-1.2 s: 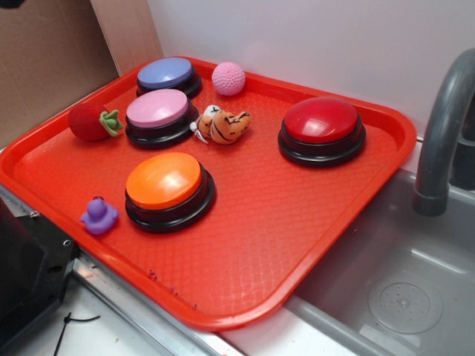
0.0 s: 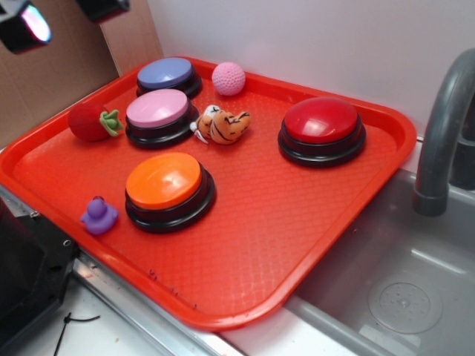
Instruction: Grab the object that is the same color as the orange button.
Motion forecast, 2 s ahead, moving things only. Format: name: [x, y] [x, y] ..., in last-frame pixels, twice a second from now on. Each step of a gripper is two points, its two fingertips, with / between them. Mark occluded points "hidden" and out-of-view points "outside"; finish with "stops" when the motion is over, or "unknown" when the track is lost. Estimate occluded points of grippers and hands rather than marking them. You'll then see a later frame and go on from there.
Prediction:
orange tiger plush toy: [223, 125] [223, 125] [225, 125] [233, 123] [233, 122]
robot's right gripper: [55, 44]/[116, 19] [145, 80]/[192, 40] [201, 129]/[244, 96] [223, 151]/[267, 124] [221, 140]/[254, 124]

